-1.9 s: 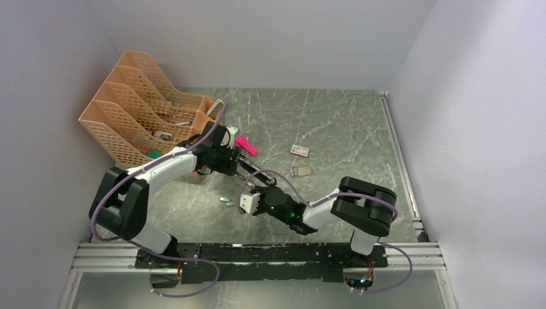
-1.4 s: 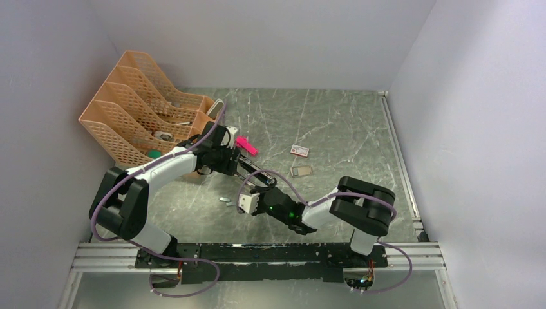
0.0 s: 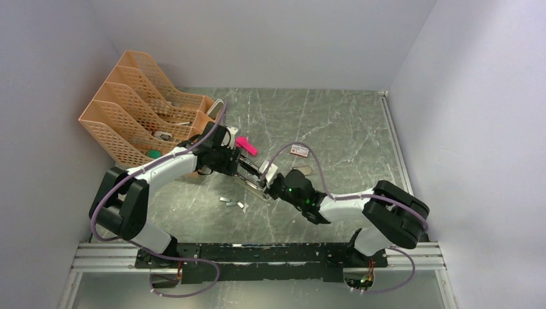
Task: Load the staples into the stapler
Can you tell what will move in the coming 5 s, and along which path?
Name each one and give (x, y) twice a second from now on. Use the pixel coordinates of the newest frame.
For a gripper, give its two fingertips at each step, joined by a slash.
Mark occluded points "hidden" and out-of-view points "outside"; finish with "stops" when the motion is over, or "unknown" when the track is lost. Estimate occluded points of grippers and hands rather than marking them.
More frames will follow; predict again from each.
silver staple strip: (264, 193) (260, 189) (257, 186) stops

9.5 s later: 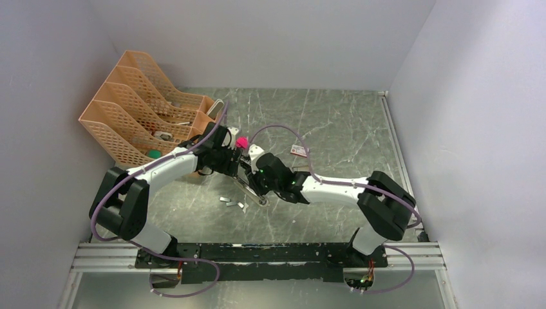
robot's right gripper: (250, 185)/(254, 181) (249, 184)/(254, 181) (249, 182)/(254, 179) (248, 183)/(253, 179) (248, 183)/(253, 179) (246, 181)/(252, 177) (246, 184)/(252, 180) (248, 186)/(254, 181) (255, 191)/(261, 186) (258, 190)/(264, 185) (241, 204)/(246, 194)

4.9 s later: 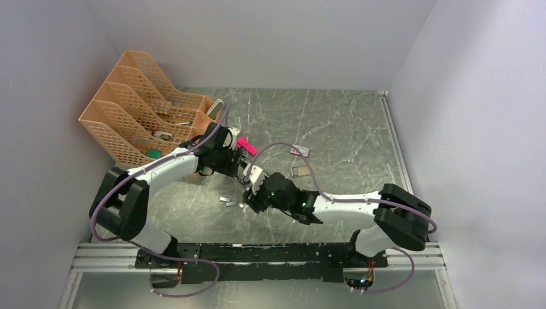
short silver staple strip: (241, 205) hidden hidden hidden hidden hidden hidden (253, 190) stops
robot's right gripper: (243, 200)/(248, 190) (236, 208)/(243, 198) (237, 210)/(244, 201) (239, 209)/(245, 202) (239, 208)/(243, 203) (240, 206)/(242, 204) (241, 202)/(243, 200) (248, 192)/(250, 190) stops

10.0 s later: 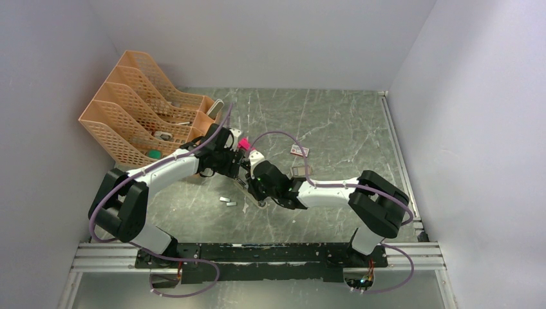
robot's right gripper: (250, 189)/(252, 188) (249, 189)/(251, 188) (249, 189)/(251, 188) (249, 190)/(252, 187) (250, 192)/(254, 189) (248, 186)/(255, 181) (248, 184)/(255, 179) (247, 184)/(254, 180) (250, 187)/(257, 183) (256, 189)/(263, 185) (255, 196)/(261, 190)

